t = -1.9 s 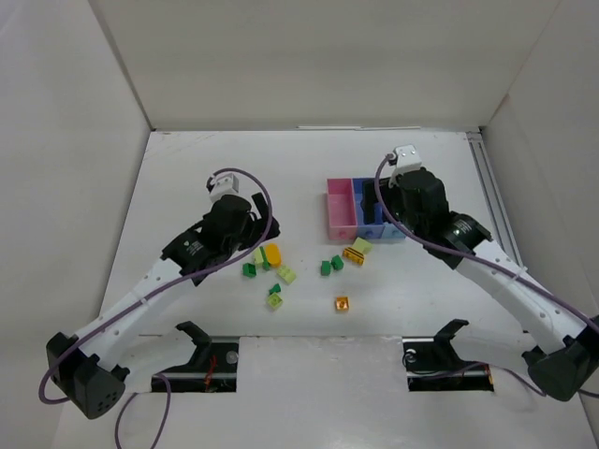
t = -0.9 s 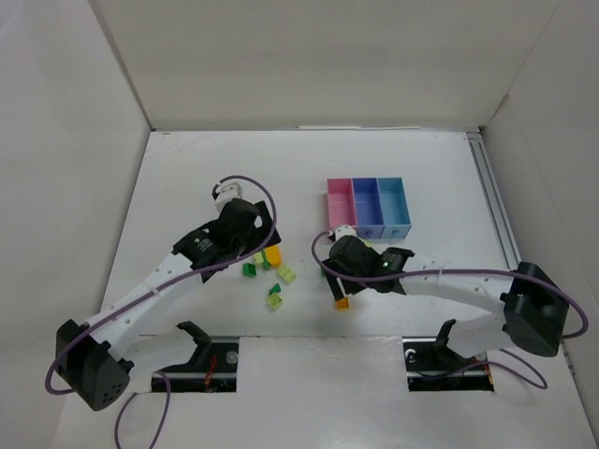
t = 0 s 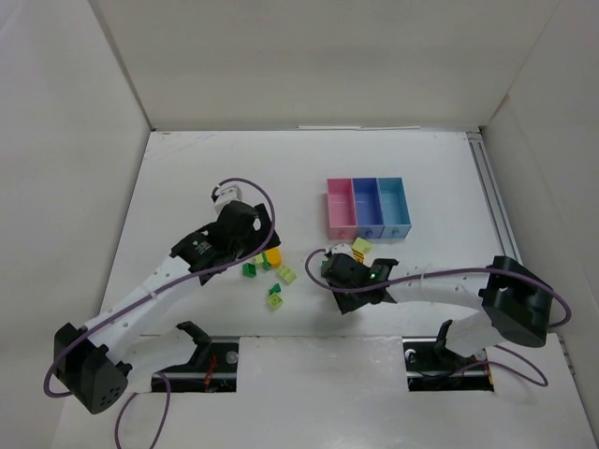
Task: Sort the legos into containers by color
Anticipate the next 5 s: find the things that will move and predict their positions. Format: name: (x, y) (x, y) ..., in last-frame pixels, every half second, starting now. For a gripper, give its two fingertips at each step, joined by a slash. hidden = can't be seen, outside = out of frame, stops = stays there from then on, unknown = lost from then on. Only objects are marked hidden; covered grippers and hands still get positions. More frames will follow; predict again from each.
pale green rectangular brick: (286, 274) (286, 274) (286, 274) (286, 274) (286, 274) (286, 274) (286, 274) (286, 274) (293, 268) (328, 239) hidden
robot's left gripper: (244, 248)/(277, 236) (247, 255)/(279, 244) (251, 258)/(284, 249) (253, 261)/(286, 254) (264, 281)/(297, 276) (272, 274)/(304, 263) (272, 276)/(301, 266) (277, 276)/(294, 270) (282, 273)/(292, 270) (330, 215)/(341, 215) (355, 188)/(366, 189)
robot's right gripper: (341, 306)/(350, 301) (328, 230)/(339, 226) (332, 201)/(342, 198) (330, 200)/(349, 197) (336, 205)/(361, 200) (350, 216)/(377, 212) (354, 219)/(381, 215) (364, 223)/(392, 221) (381, 216)/(410, 216) (393, 213)/(422, 215) (416, 209)/(446, 215)

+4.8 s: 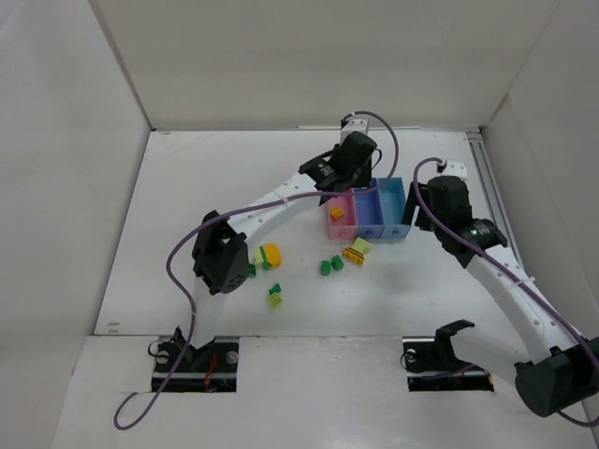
dark green brick: (325, 268) (325, 268) (325, 268) (325, 268) hidden hidden hidden hidden hidden hidden (388, 203)
robot's left gripper: (355, 176)/(366, 176) (358, 192)/(368, 193) (355, 191)/(382, 194) (346, 188)/(380, 193) (266, 222)/(301, 216) (249, 244)/(283, 233) (247, 244)/(281, 233) (243, 244)/(277, 232) (245, 245)/(279, 235) (272, 239)/(306, 236) (316, 246)/(345, 262)
robot's right gripper: (408, 210)/(438, 215) (418, 212)/(449, 217) (418, 213)/(449, 218) (411, 215)/(443, 218) (339, 251)/(362, 238) (317, 280)/(336, 268) (315, 275)/(330, 268) (317, 267)/(325, 263) (324, 249)/(330, 246) (389, 194)/(396, 195) (385, 190)/(411, 190)

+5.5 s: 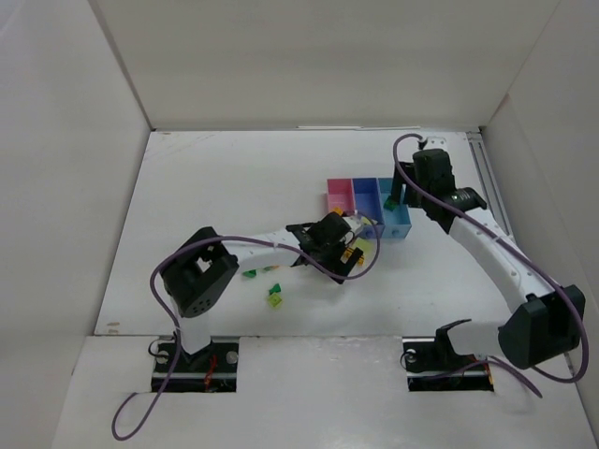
robot's left gripper: (320, 257)/(345, 277) (332, 259)/(344, 269) (341, 258)/(349, 265) (398, 188)/(408, 194) (380, 192)/(399, 204) (361, 191)/(390, 207) (294, 213)/(328, 218) (215, 256)/(245, 235) (207, 258)/(237, 235) (207, 259)/(238, 237) (219, 251)/(250, 234)
robot's right gripper: (397, 192)/(427, 194) (410, 193)/(440, 197) (419, 197)/(449, 203) (448, 200)/(477, 215) (450, 204)/(480, 220) (443, 208)/(474, 221) (369, 224)/(399, 217) (289, 294)/(306, 269) (268, 315)/(286, 294) (269, 305)/(277, 297) (276, 284)/(286, 276)

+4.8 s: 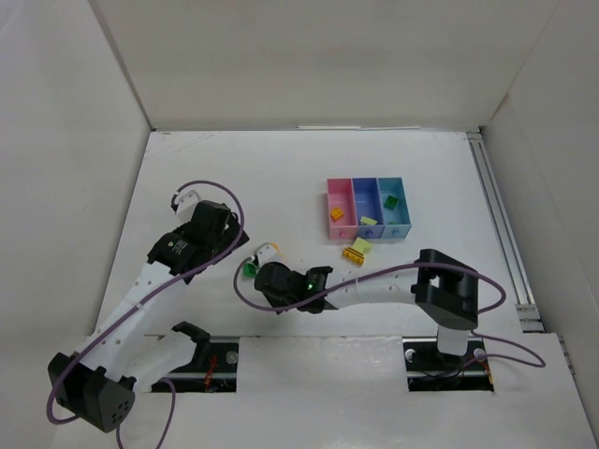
robot's left gripper: (210, 256)/(241, 236) (227, 244)/(258, 228) (253, 221)/(285, 211) (265, 207)/(299, 200) (267, 203)/(300, 198) (269, 206)/(302, 201) (265, 217)/(299, 213) (260, 241)/(294, 236) (273, 277)/(294, 277) (269, 288)/(287, 289) (277, 289)/(286, 290)
robot's right gripper: (273, 299)/(281, 291) (295, 252)/(305, 247) (338, 202)/(348, 200) (340, 194)/(350, 192) (340, 195)/(350, 192) (346, 193)/(357, 191) (364, 196)/(374, 195) (360, 204)/(382, 202) (357, 209)/(380, 206) (360, 214)/(384, 210) (364, 213)/(387, 211)

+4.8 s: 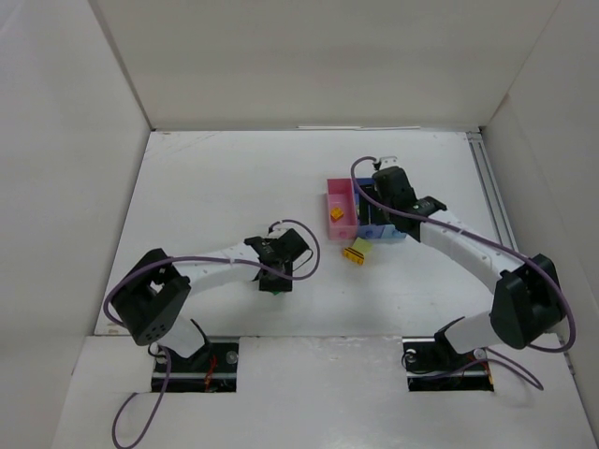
small dark green sloped brick: (274, 289) (285, 284) hidden hidden hidden hidden (396, 214) hidden hidden hidden hidden
robot's left gripper: (275, 289)/(284, 290) (282, 286)/(291, 287) (343, 212)/(352, 214) (390, 186)/(399, 189) (393, 195)/(402, 197) (390, 193)/(408, 198) (375, 188)/(406, 196) (266, 213)/(301, 206) (225, 290)/(247, 272) (234, 274)/(253, 259) (234, 276)/(249, 265)
robot's right gripper: (363, 214)/(386, 211) (372, 210)/(396, 210) (423, 202)/(449, 213) (450, 205)/(478, 222) (448, 213)/(477, 230) (448, 213)/(478, 230) (444, 213)/(477, 229) (375, 218)/(407, 215) (338, 229)/(368, 220) (337, 224)/(368, 216) (340, 224)/(371, 216)

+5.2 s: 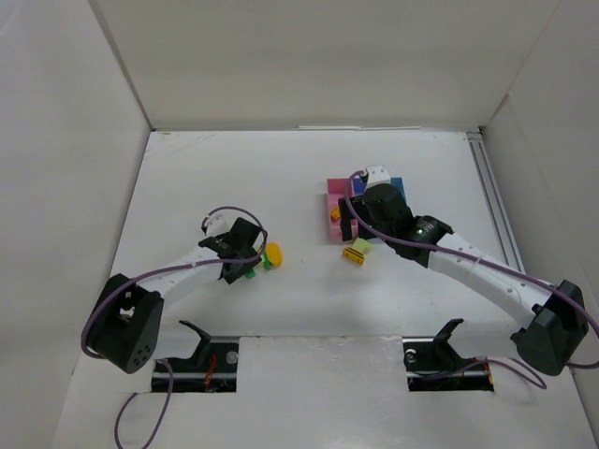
dark green square brick: (248, 272) (250, 277) hidden hidden hidden hidden hidden (391, 212) (390, 213) hidden (390, 213)
robot's left gripper: (237, 272)/(251, 262) (245, 274)/(251, 269) (252, 254)/(258, 250) (277, 215)/(284, 213) (309, 198)/(316, 197) (354, 180)/(362, 180) (400, 188)/(407, 190) (393, 185)/(412, 189) (369, 183)/(401, 189) (282, 213)/(317, 209) (262, 242)/(296, 235)
robot's right gripper: (342, 223)/(373, 216) (343, 220)/(375, 214) (346, 218)/(378, 213) (372, 204)/(405, 205) (380, 204)/(413, 206) (403, 198)/(436, 205) (434, 206)/(467, 220) (435, 210)/(469, 222) (429, 213)/(462, 223) (364, 241)/(396, 235) (344, 265)/(372, 254)

